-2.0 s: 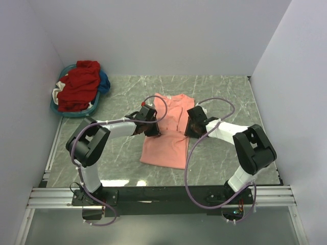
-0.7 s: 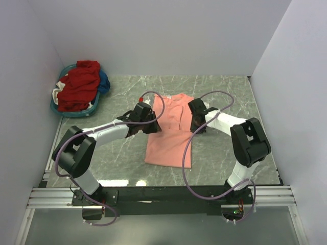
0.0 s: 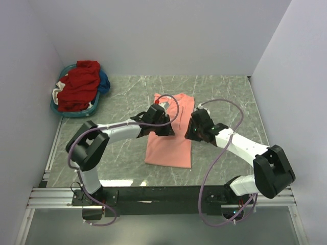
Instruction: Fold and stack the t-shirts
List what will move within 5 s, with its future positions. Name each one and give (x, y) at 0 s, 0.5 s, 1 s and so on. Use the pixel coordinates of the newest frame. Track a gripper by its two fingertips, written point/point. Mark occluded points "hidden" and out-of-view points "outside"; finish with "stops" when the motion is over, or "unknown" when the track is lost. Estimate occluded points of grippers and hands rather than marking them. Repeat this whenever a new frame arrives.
salmon pink t-shirt: (171, 132) (171, 132) (171, 132) (170, 131) (170, 131) (165, 133) (163, 135) stops
robot's left gripper: (172, 134)/(174, 134) (172, 133)/(173, 133) (167, 124)/(170, 124) (158, 125)/(161, 124) (155, 129)/(158, 128) (146, 138)/(149, 137) (142, 135)/(146, 133) (134, 158)/(140, 156) (136, 166)/(141, 163) (139, 168)/(143, 166) (144, 171)/(145, 171)
robot's right gripper: (186, 136)/(190, 137) (184, 149)/(188, 150) (188, 146)/(192, 147) (184, 130)/(188, 130) (182, 129)/(186, 129) (175, 133)/(178, 133) (178, 131)/(183, 131) (184, 162)/(189, 163) (180, 170)/(186, 172) (182, 171)/(183, 171) (185, 171)/(185, 171)

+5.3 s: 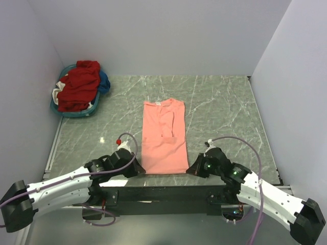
salmon pink t-shirt: (164, 138) (164, 132) (164, 124) (164, 120) (162, 115) (162, 115) (163, 116) (163, 116) (163, 116) (163, 116) (176, 114)
robot's left gripper: (144, 171)/(145, 171) (144, 154)/(144, 154) (143, 123)/(143, 123) (146, 99)/(147, 99) (138, 94)/(144, 90) (153, 108)/(153, 108) (152, 125)/(152, 125) (166, 122)/(167, 121) (170, 130)/(170, 130) (169, 128)/(169, 128) (164, 116)/(165, 116)
robot's right gripper: (187, 172)/(187, 172) (187, 161)/(187, 161) (186, 126)/(186, 126) (184, 102)/(184, 102) (185, 96)/(189, 99) (169, 115)/(173, 117) (176, 130)/(180, 132) (187, 118)/(194, 121) (182, 113)/(189, 115) (180, 115)/(182, 116) (190, 115)/(190, 115)

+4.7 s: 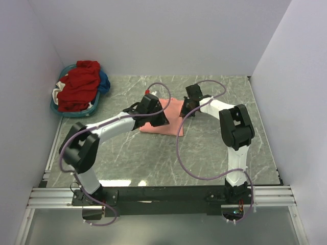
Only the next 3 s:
salmon pink t-shirt: (163, 116) (188, 112) (224, 127) (242, 145) (245, 148) stops
robot's left gripper: (168, 123)/(169, 123) (161, 118)/(162, 118) (155, 123)/(156, 123) (154, 128)/(154, 128) stops
robot's right gripper: (182, 116)/(182, 116) (206, 112)/(206, 112) (244, 139)/(244, 139) (254, 162)/(254, 162) (256, 165)/(256, 165) (255, 153)/(256, 169) (229, 133)/(238, 147)

